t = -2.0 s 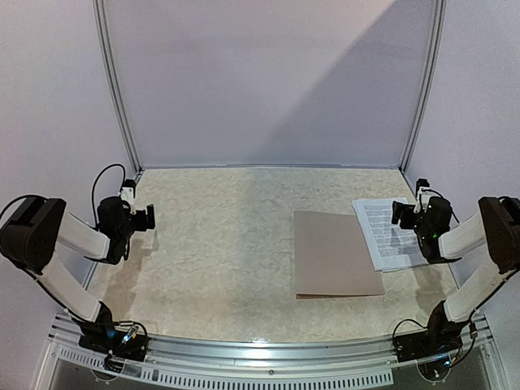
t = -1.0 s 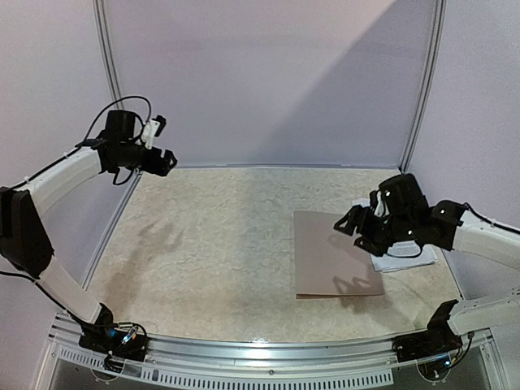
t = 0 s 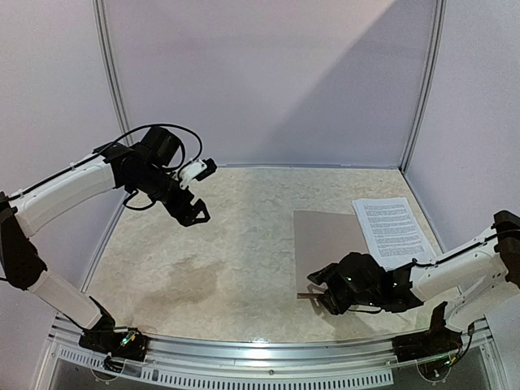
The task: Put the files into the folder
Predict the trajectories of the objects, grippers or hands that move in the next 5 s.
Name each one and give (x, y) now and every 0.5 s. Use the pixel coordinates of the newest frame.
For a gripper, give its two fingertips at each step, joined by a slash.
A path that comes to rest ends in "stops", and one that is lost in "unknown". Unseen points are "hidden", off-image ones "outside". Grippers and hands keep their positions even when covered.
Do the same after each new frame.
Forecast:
beige folder: (335, 253) (337, 244) (342, 236) (341, 230) (322, 226) (276, 230) (246, 242) (245, 247) (244, 251) stops
robot's left gripper: (191, 199)/(208, 219) (190, 199)/(208, 219) (190, 199)/(207, 220) (189, 201)/(205, 222) (175, 191)/(193, 211) (152, 177)/(176, 178) (154, 195)/(178, 185) (148, 209)/(172, 202) (140, 215)/(164, 211) (137, 238)/(158, 236) (152, 241)/(165, 238)
robot's right gripper: (309, 276)/(318, 296) (321, 261)/(326, 279) (334, 251)/(337, 264) (341, 254)/(341, 254) (303, 232)/(304, 232) (242, 243)/(243, 243) (225, 276)/(226, 275) (195, 304)/(209, 280) (275, 222)/(299, 221) (315, 254)/(336, 255) (317, 258)/(330, 262)

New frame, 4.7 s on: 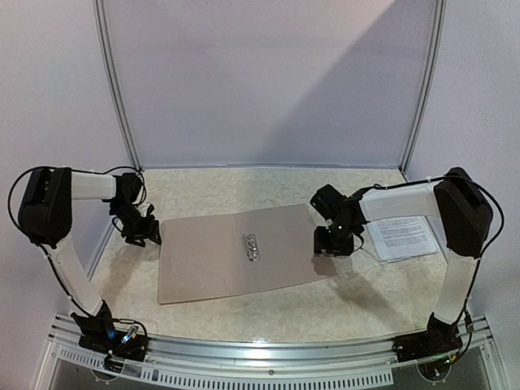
densely printed sheet: (397, 224) (397, 224) (397, 224) (395, 227) (389, 235) (384, 242) (381, 245) (382, 245) (386, 238) (384, 213) (342, 161)
stack of white papers: (395, 226) (395, 226) (395, 226) (393, 229) (387, 236) (381, 244) (379, 247) stops
robot's left gripper: (144, 245)/(160, 243) (160, 237)/(172, 234) (160, 233)/(174, 231) (148, 200)/(168, 200) (152, 200)/(172, 201) (152, 197)/(172, 198) (150, 195)/(170, 195) (150, 194)/(170, 195) (150, 194)/(170, 195) (153, 192)/(173, 192) (190, 164)/(207, 163)
robot's right gripper: (315, 253)/(333, 255) (314, 266)/(326, 270) (334, 255)/(357, 261) (386, 219)/(414, 225) (378, 228)/(399, 231) (360, 249)/(384, 252) (395, 228)/(420, 235) (400, 240)/(408, 242) (406, 239)/(406, 239) (412, 206)/(412, 206) (360, 141)/(360, 141)

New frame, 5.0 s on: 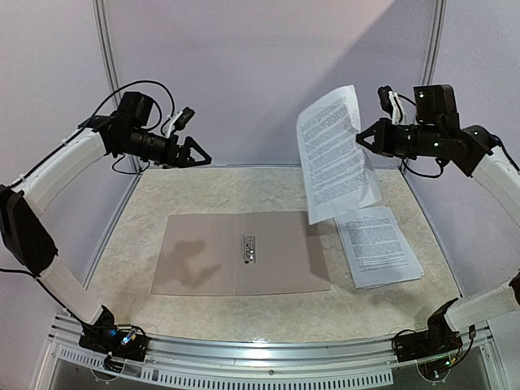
densely printed sheet: (336, 157) (273, 134) (255, 139) (233, 136) (220, 139) (219, 140) (219, 132) (219, 126) (226, 125) (239, 157) (250, 216)
robot's left gripper: (194, 162)/(210, 160) (221, 151)/(234, 145) (233, 133)/(233, 133) (198, 131)/(198, 131) (175, 142)/(174, 143) (177, 133)/(177, 134) (176, 126)/(176, 126) (174, 124)/(174, 125) (174, 123)/(175, 124) (145, 155)/(168, 166) (140, 234)/(162, 232)
robot's right gripper: (356, 139)/(356, 139) (309, 120)/(309, 120) (300, 127)/(301, 128) (315, 140)/(328, 134) (266, 171)/(272, 150) (258, 155)/(258, 152) (272, 145)/(273, 142) (258, 151)/(260, 144) (253, 144)/(253, 144) (268, 159)/(268, 159) (265, 216)/(265, 216)

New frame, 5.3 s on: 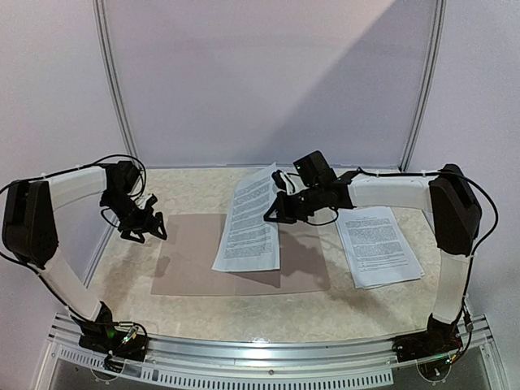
densely printed sheet: (249, 223) (242, 228) (230, 235) (214, 242) (204, 246) (198, 249) (192, 253) stops
robot's left gripper: (144, 241)/(166, 238) (147, 248)/(169, 243) (149, 258)/(171, 252) (150, 260)/(171, 254) (150, 259)/(171, 253) (150, 259)/(171, 253) (150, 259)/(171, 253) (150, 259)/(171, 253) (150, 259)/(171, 253) (150, 256)/(170, 251) (144, 218)/(165, 217)
robot's right gripper: (264, 219)/(264, 219) (256, 226)/(256, 226) (251, 234)/(251, 235) (233, 242)/(233, 242) (220, 246)/(220, 246) (220, 249)/(220, 249) (209, 249)/(209, 249) (210, 254)/(210, 254) (206, 250)/(216, 253) (223, 224)/(245, 227) (370, 212)/(400, 214)

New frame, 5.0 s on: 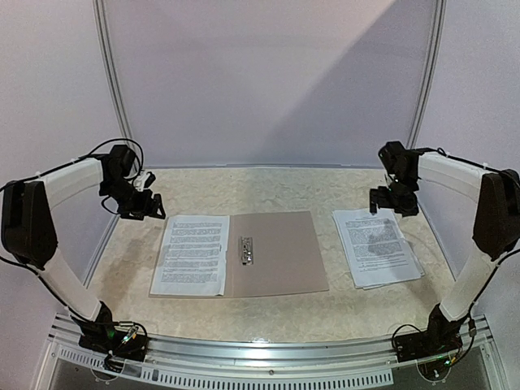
printed sheet with heading: (377, 246) (377, 246) (373, 246) (370, 246) (366, 243) (363, 243) (359, 246) (359, 248) stops
stack of white papers: (377, 247) (377, 247) (374, 248) (372, 247) (370, 247) (369, 247) (366, 248) stops
robot's left gripper: (144, 218)/(165, 217) (156, 205)/(178, 208) (160, 206)/(181, 209) (161, 207)/(182, 210) (195, 198)/(214, 203) (299, 231)/(316, 239) (322, 247)/(336, 252) stops
robot's right gripper: (370, 212)/(400, 214) (386, 232)/(407, 234) (391, 231)/(396, 232) (395, 230)/(395, 230) (390, 219)/(390, 219) (385, 218)/(385, 218) (385, 224)/(386, 224) (382, 228)/(391, 231) (382, 237)/(400, 243) (382, 245)/(396, 251) (386, 239)/(400, 245)

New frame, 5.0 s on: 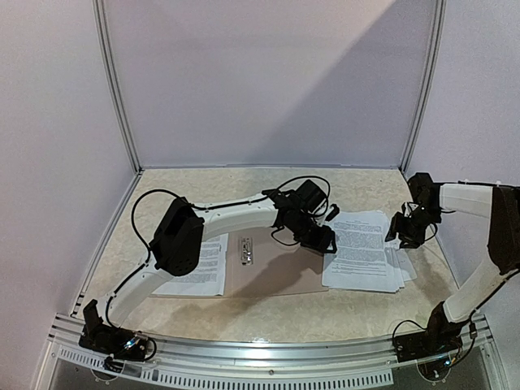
printed sheet with heading: (358, 251) (358, 251) (357, 250) (357, 249) (357, 245) (362, 216) (338, 179) (254, 190) (210, 195) (206, 194) (207, 201)
robot's left gripper: (323, 248)/(335, 251) (323, 248)/(335, 251) (323, 247)/(335, 251) (323, 247)/(335, 251) (323, 247)/(335, 251) (320, 228)/(338, 236) (224, 151)/(239, 157) (158, 147)/(161, 177) (166, 161)/(162, 191) (169, 174)/(169, 175) (172, 177)/(172, 178)
robot's right gripper: (386, 239)/(399, 245) (380, 246)/(391, 251) (379, 239)/(388, 244) (376, 242)/(385, 248) (380, 245)/(380, 245) (388, 194)/(388, 194) (332, 154)/(333, 154) (256, 181)/(256, 181) (242, 181)/(242, 180) (238, 202)/(244, 180) (226, 198)/(230, 185)

